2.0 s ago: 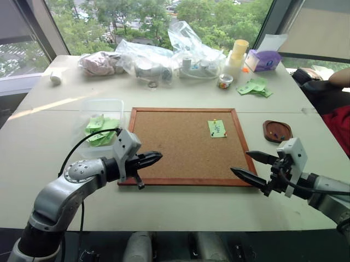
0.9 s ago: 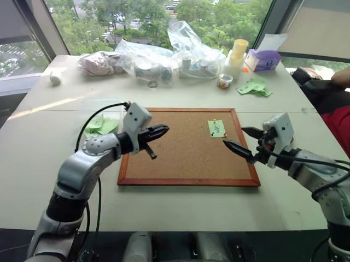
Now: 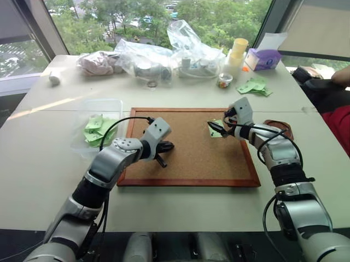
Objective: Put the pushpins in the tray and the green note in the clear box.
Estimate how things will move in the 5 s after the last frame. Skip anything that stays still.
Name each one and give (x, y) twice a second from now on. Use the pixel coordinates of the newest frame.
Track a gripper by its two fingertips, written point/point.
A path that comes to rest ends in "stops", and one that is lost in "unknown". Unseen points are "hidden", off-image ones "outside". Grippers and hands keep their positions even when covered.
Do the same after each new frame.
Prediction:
yellow pushpin: (215, 120) (215, 120) (225, 122) (250, 126) (272, 129) (273, 122) (281, 113) (267, 127) (261, 128) hidden hidden
left gripper: (174, 146)/(173, 144) (175, 147)/(173, 144) (175, 147)/(173, 145) (176, 150)/(175, 147) (177, 152)/(176, 149) stops
right gripper: (207, 122)/(224, 114) (208, 120)/(217, 116) (222, 120)/(225, 119) (248, 127)/(251, 125) (271, 130)/(273, 128) (272, 119)/(276, 120) (280, 111)/(285, 111) (265, 127)/(269, 124) (273, 120)/(277, 120) (219, 128)/(238, 121) (221, 138)/(234, 133)

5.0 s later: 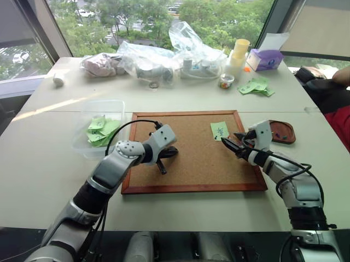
red pushpin: (228, 136) (228, 136) (228, 136) (228, 136) (228, 136) (228, 136) (228, 136) (238, 129) (271, 119) (274, 128) (277, 130)
right gripper: (221, 138)/(234, 133) (226, 136)/(230, 135) (221, 136)/(234, 132) (223, 135)/(233, 131) (225, 135)/(232, 132) (223, 138)/(235, 133) (226, 136)/(230, 134) (237, 128)/(239, 127) (270, 119)/(272, 117) (264, 129)/(269, 127) (223, 138)/(236, 129)

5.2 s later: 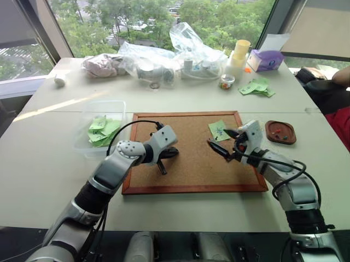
green note: (218, 130) (218, 130) (219, 129) (222, 125) (226, 117) (223, 113) (221, 108) (218, 112) (212, 119) (215, 124) (218, 129)
dark pushpin: (215, 137) (215, 137) (216, 135) (218, 131) (222, 124) (220, 122) (217, 117) (218, 115) (226, 110) (259, 121) hidden
left gripper: (179, 153)/(177, 150) (178, 153)/(177, 150) (178, 153)/(177, 150) (179, 152)/(177, 149) (175, 143)/(169, 137) (182, 117)/(168, 109) (217, 103)/(209, 101) (219, 109)/(215, 107) (216, 115)/(211, 114) (221, 122)/(215, 118) (225, 128)/(218, 122)
right gripper: (207, 141)/(223, 129) (202, 144)/(217, 134) (209, 139)/(218, 133) (217, 131)/(220, 130) (220, 124)/(223, 123) (219, 122)/(221, 121) (216, 118)/(218, 116) (216, 115)/(219, 113) (224, 110)/(227, 108) (257, 122)/(260, 120) (271, 129)/(274, 127)

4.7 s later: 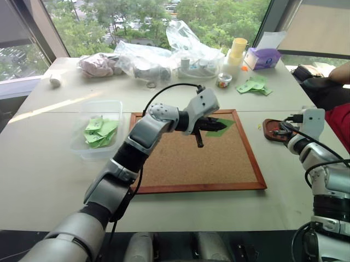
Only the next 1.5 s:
green note: (220, 128) (218, 130) (180, 108) (133, 94)
left gripper: (227, 127)/(220, 120) (224, 129)/(218, 123) (186, 106)/(180, 102) (138, 92)/(133, 90)
right gripper: (272, 133)/(274, 130) (271, 127)/(275, 125) (237, 117)/(249, 107) (202, 122)/(218, 105)

